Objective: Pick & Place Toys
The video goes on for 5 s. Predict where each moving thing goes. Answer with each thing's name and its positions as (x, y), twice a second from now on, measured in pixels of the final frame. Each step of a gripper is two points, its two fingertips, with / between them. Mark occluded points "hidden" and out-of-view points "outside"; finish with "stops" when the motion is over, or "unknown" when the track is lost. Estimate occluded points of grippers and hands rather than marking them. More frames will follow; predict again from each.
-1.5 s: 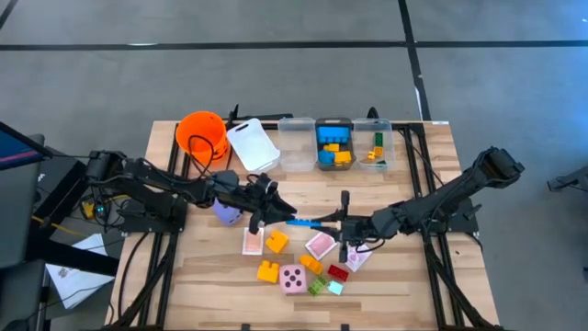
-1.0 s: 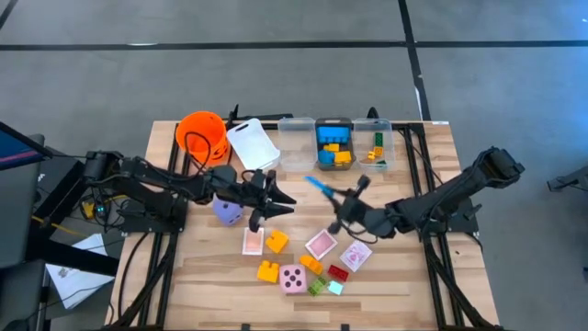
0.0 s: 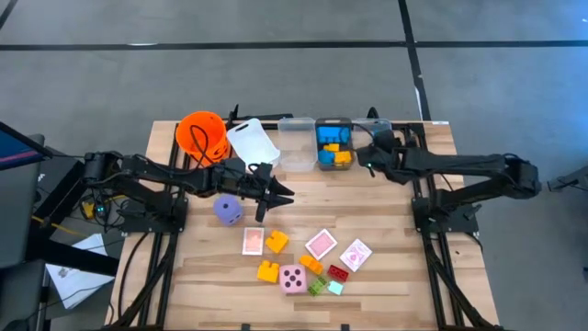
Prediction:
pink die: (293, 279) (293, 279) (293, 279) (293, 279) (293, 279) (293, 279) (293, 279) (293, 279) (289, 282) (284, 286) (283, 286)
robot's left gripper: (295, 195)/(294, 201) (295, 195)/(294, 201) (292, 216)/(290, 223) (290, 229)/(288, 239) (290, 228)/(287, 242) stops
robot's right gripper: (376, 138)/(384, 136) (353, 156)/(369, 148) (333, 232)/(341, 216) (319, 287)/(320, 267) (322, 302)/(315, 282) (320, 293)/(313, 274) (322, 290)/(314, 272) (322, 294)/(314, 276) (314, 309)/(304, 292) (311, 319)/(299, 303) (312, 308)/(303, 290)

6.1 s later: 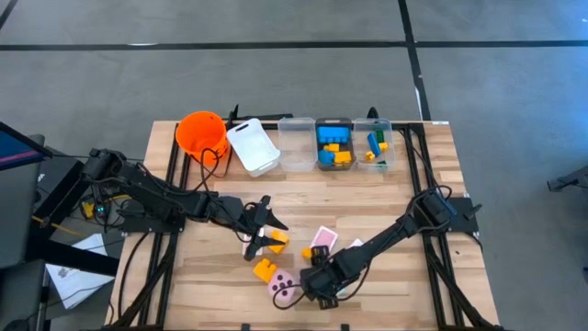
light green brick: hidden hidden hidden (363, 218) (384, 175) (390, 159) (386, 242) (399, 263) (401, 268) (404, 270) (407, 271)
robot's left gripper: (288, 230)/(285, 244) (288, 230)/(285, 244) (289, 225)/(287, 238) (293, 217)/(292, 230) (295, 200)/(295, 214) (294, 190)/(295, 202) (294, 187)/(295, 199) (291, 195)/(292, 207) (290, 197)/(291, 209) (293, 194)/(294, 206) (295, 185)/(296, 197)
robot's right gripper: (321, 290)/(318, 271) (324, 285)/(322, 271) (328, 270)/(327, 260) (350, 228)/(355, 219) (378, 164)/(385, 162) (387, 148)/(399, 147) (373, 154)/(385, 150) (363, 215)/(368, 209) (393, 256)/(399, 253) (395, 265)/(400, 261) (390, 269)/(402, 259)

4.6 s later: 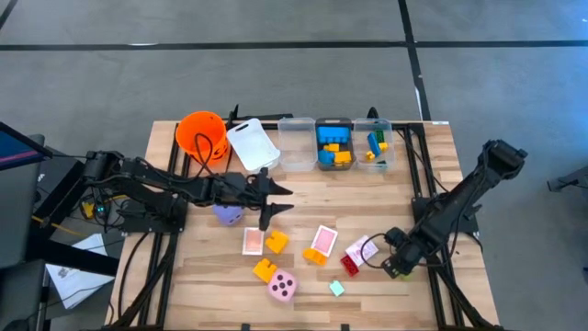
light green brick: (404, 271) (407, 271) (406, 271) (404, 271) (400, 271) hidden hidden (383, 157) hidden (374, 154) (374, 154)
robot's left gripper: (293, 193)/(294, 205) (295, 182)/(297, 194) (295, 172)/(297, 183) (295, 172)/(297, 183) (295, 172)/(297, 183) (295, 171)/(297, 183) (294, 176)/(296, 187) (282, 194)/(284, 205) (274, 208)/(276, 218) (276, 208)/(279, 218) (283, 212)/(284, 222)
robot's right gripper: (396, 268)/(403, 262) (389, 268)/(401, 258) (388, 262)/(401, 252) (397, 271)/(412, 262) (403, 274)/(416, 266) (392, 251)/(399, 248) (376, 189)/(384, 188) (377, 153)/(386, 152) (372, 134)/(393, 132) (355, 164)/(372, 157) (347, 244)/(356, 229)

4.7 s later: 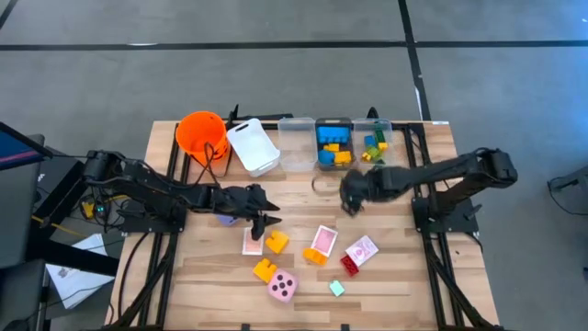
robot's left gripper: (280, 210)/(282, 220) (284, 211)/(285, 222) (289, 208)/(289, 220) stops
robot's right gripper: (349, 197)/(361, 184) (340, 258)/(348, 243) (341, 270)/(353, 258) (348, 268)/(360, 256) (341, 272)/(353, 260) (341, 271)/(353, 258) (344, 270)/(355, 256) (341, 267)/(353, 254) (336, 268)/(348, 255) (338, 267)/(350, 254) (346, 265)/(358, 252)

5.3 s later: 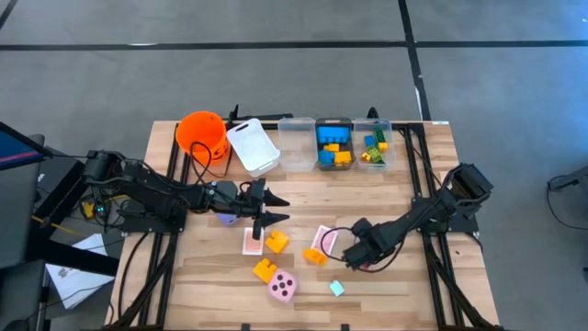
red brick: (363, 260) hidden hidden hidden hidden hidden hidden hidden hidden hidden (367, 163)
robot's right gripper: (364, 251)/(379, 240) (361, 253)/(376, 241) (349, 264)/(358, 245) (365, 272)/(365, 251) (373, 270)/(371, 249) (372, 268)/(369, 249) (370, 267)/(367, 250) (371, 273)/(368, 256) (370, 271)/(368, 254) (363, 267)/(363, 258) (350, 191)/(357, 186)

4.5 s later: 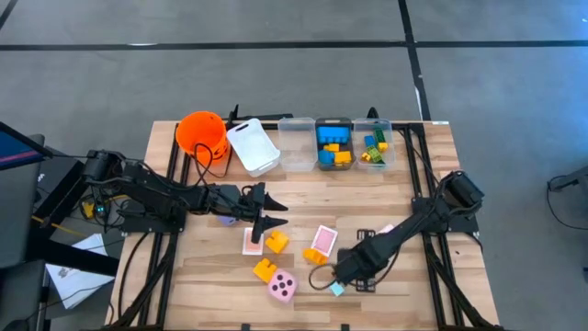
red brick: hidden (367, 163) hidden hidden (375, 144) stops
robot's left gripper: (288, 210)/(288, 222) (288, 210)/(288, 222) (288, 210)/(288, 222) (288, 211)/(288, 222) (288, 210)/(288, 222) (289, 215)/(288, 229) (302, 228)/(300, 241) (308, 244)/(303, 256) (313, 248)/(309, 260) (318, 252)/(313, 264) (316, 254)/(313, 262)
robot's right gripper: (363, 267)/(363, 258) (350, 191)/(357, 186) (384, 138)/(392, 137) (369, 123)/(386, 120) (341, 172)/(359, 157) (321, 236)/(335, 215) (328, 227)/(345, 210) (326, 227)/(343, 210) stops

